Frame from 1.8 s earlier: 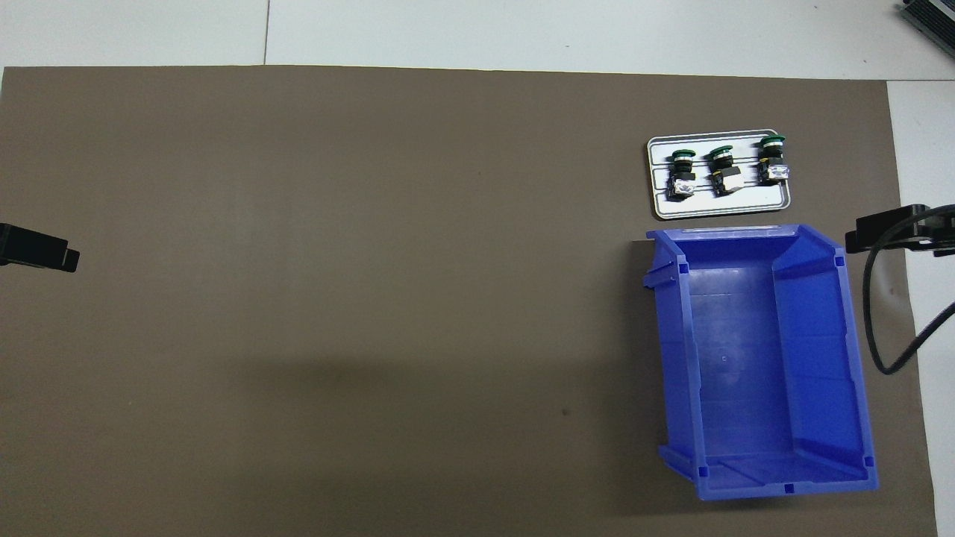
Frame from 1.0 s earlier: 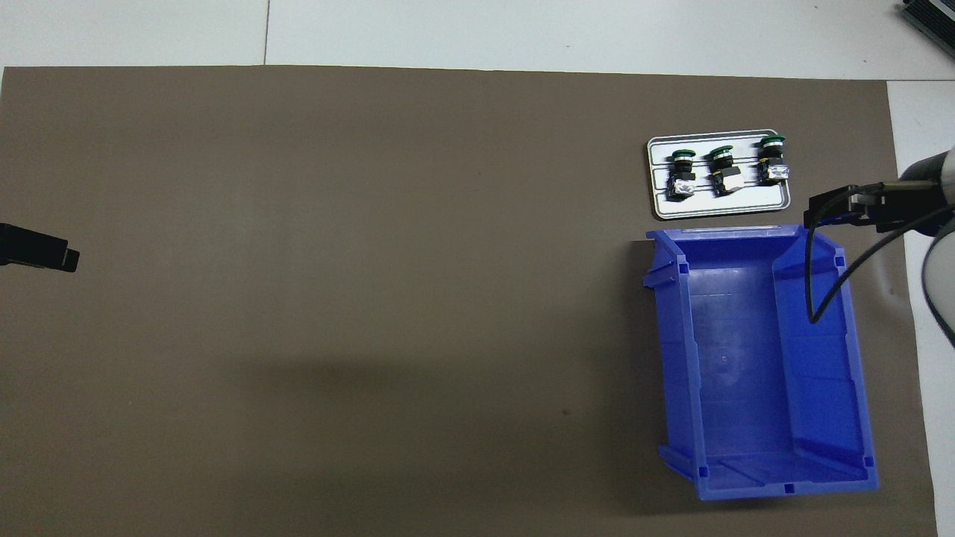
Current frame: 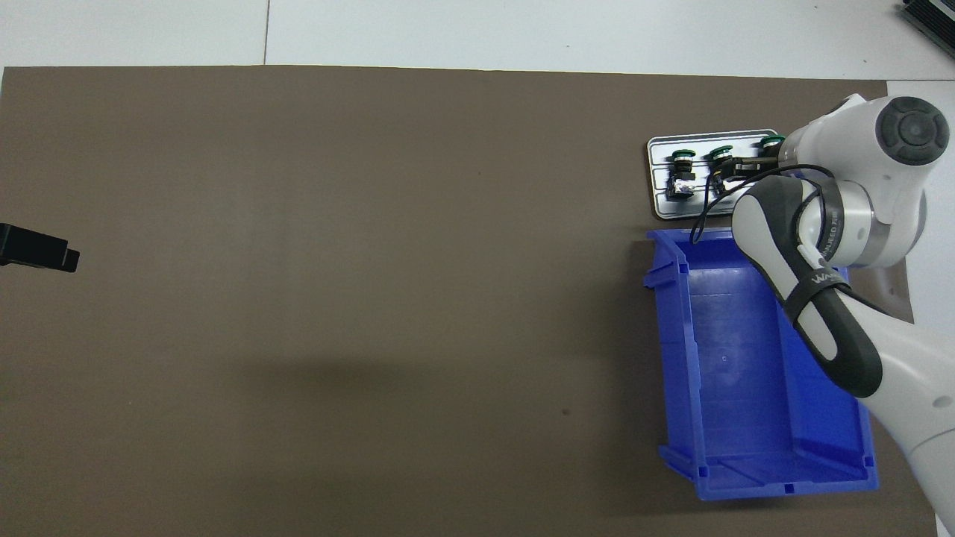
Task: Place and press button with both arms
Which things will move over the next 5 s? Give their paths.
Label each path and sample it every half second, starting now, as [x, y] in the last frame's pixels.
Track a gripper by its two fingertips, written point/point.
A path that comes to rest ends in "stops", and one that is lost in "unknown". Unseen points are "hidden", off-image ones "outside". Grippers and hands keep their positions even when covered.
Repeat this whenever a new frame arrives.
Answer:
robot's right gripper: [773, 175]/[730, 174] [756, 173]/[718, 173] [746, 172]/[714, 171] [741, 169]/[718, 168] [747, 162]/[723, 161] [729, 144]/[704, 139] [590, 174]/[570, 158] [526, 222]/[514, 201] [487, 236]/[481, 213] [470, 246]/[467, 223] [477, 248]/[472, 211]

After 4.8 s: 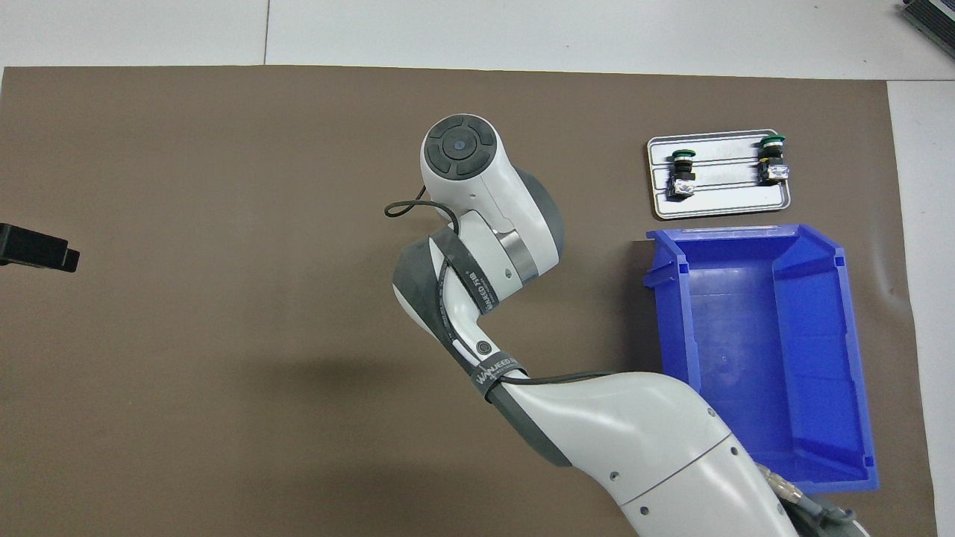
robot's left gripper: [64, 260]/outside [66, 255]/outside [117, 254]/[54, 207] [254, 244]/[222, 182] [376, 238]/[357, 183] [460, 252]/[444, 201] [479, 251]/[465, 208] [488, 248]/[475, 207] [493, 256]/[481, 216] [488, 242]/[483, 225] [487, 226]/[481, 208]
robot's right gripper: [477, 243]/[473, 217] [486, 255]/[481, 217] [570, 219]/[559, 180] [725, 189]/[691, 152] [828, 196]/[772, 162] [891, 252]/[825, 233] [872, 270]/[799, 261] [882, 273]/[804, 266] [888, 255]/[806, 254] [881, 235]/[802, 237] [881, 235]/[802, 237]

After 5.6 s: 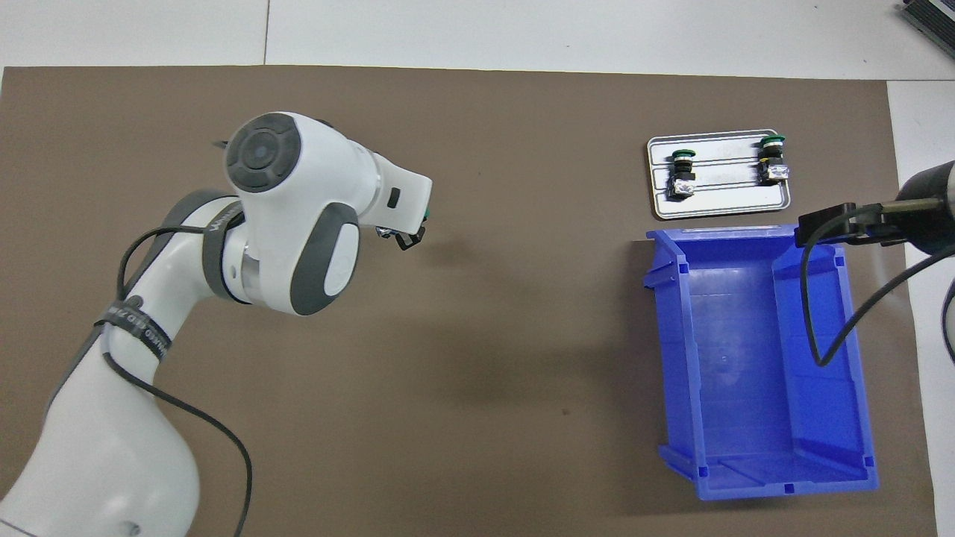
green push button switch: [418, 224] [375, 227] [370, 248] [375, 262] [391, 277] [397, 296] [401, 306] [403, 306] [406, 316] [411, 324] [415, 325]
robot's left gripper: [420, 215]/[411, 198] [381, 233]/[373, 217] [376, 252]/[367, 236] [382, 259]/[371, 243] [400, 274]/[388, 259] [404, 296]/[392, 282] [410, 305]/[398, 291] [412, 307]/[400, 292] [415, 323]/[385, 284] [415, 329]/[382, 287] [429, 341]/[398, 298]

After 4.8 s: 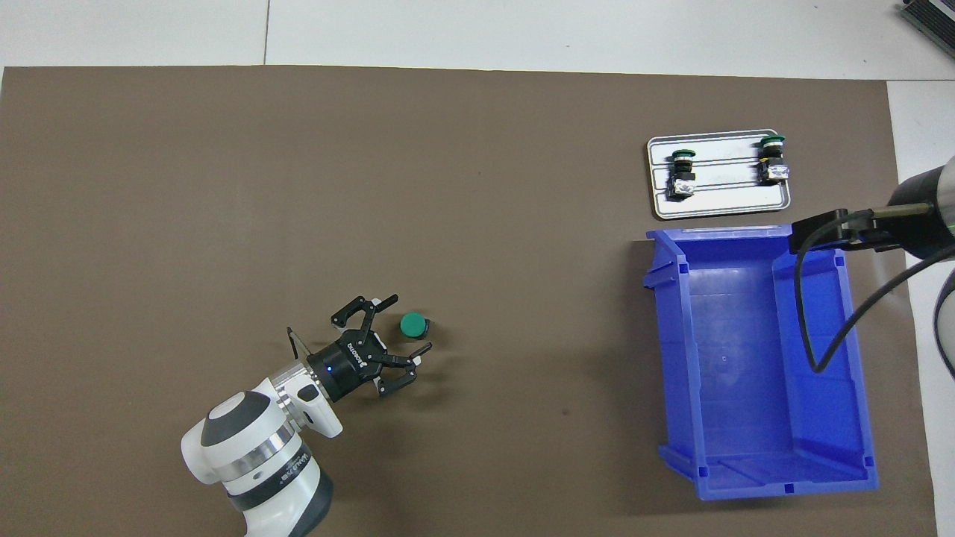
robot's left gripper: [427, 338]/[395, 295] [428, 346]/[398, 300] [402, 342]/[374, 295] [360, 326]/[332, 282] [301, 272]/[268, 233] [266, 235]/[234, 205] [256, 213]/[216, 195] [312, 229]/[258, 214] [378, 279]/[333, 268] [406, 311]/[406, 311] [408, 320]/[407, 320]

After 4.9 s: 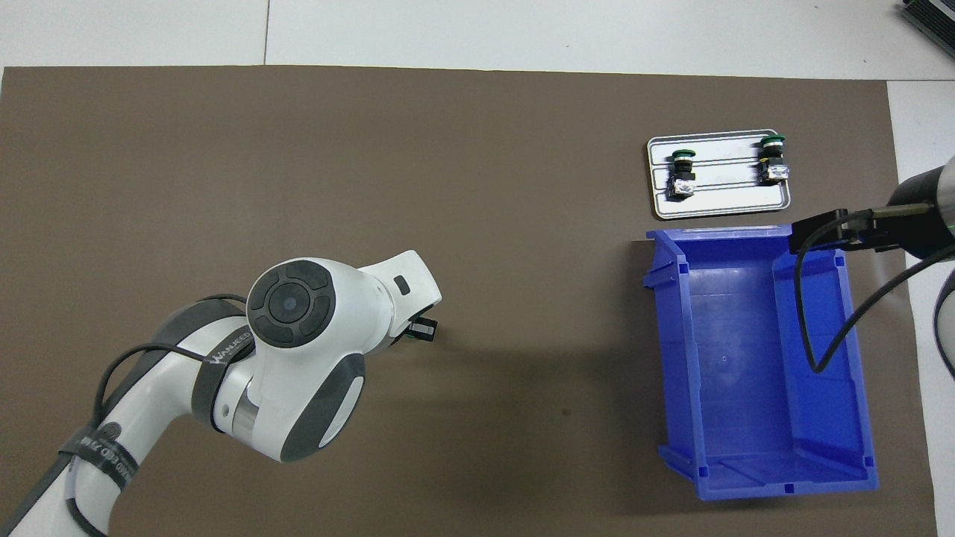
robot's left gripper: [405, 319]/[405, 319] [418, 322]/[417, 322] [416, 322]/[415, 322] [379, 295]/[359, 291] [278, 282]/[213, 274] [160, 251]/[86, 238] [104, 226]/[21, 210] [117, 246]/[36, 230] [117, 245]/[35, 235] [115, 245]/[32, 236] [107, 245]/[24, 237]

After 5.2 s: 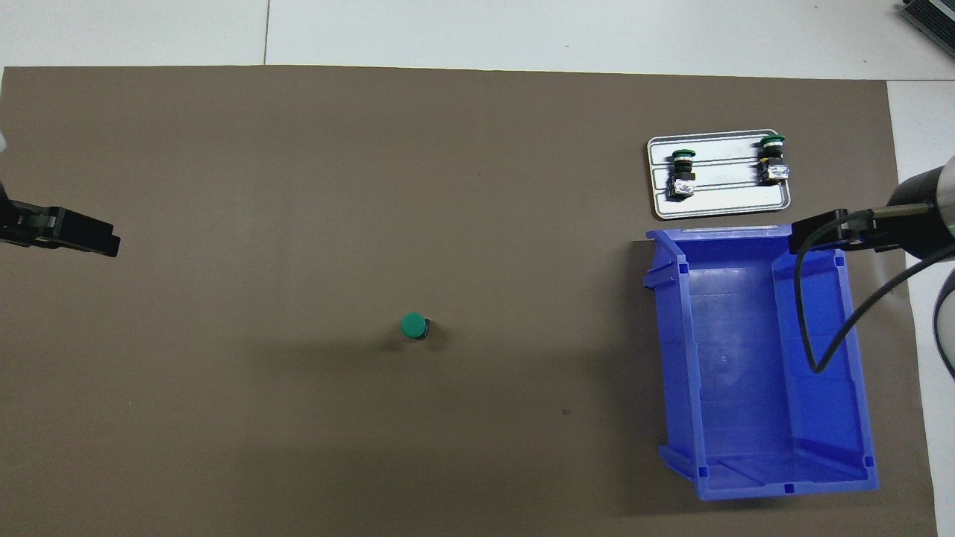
robot's right gripper: [875, 242]/[795, 245] [875, 242]/[795, 245] [879, 242]/[799, 244] [843, 234]/[763, 236] [711, 241]/[635, 234] [509, 241]/[450, 223] [432, 280]/[389, 259] [429, 280]/[388, 263] [437, 285]/[396, 273] [437, 289]/[397, 279] [433, 301]/[393, 293]

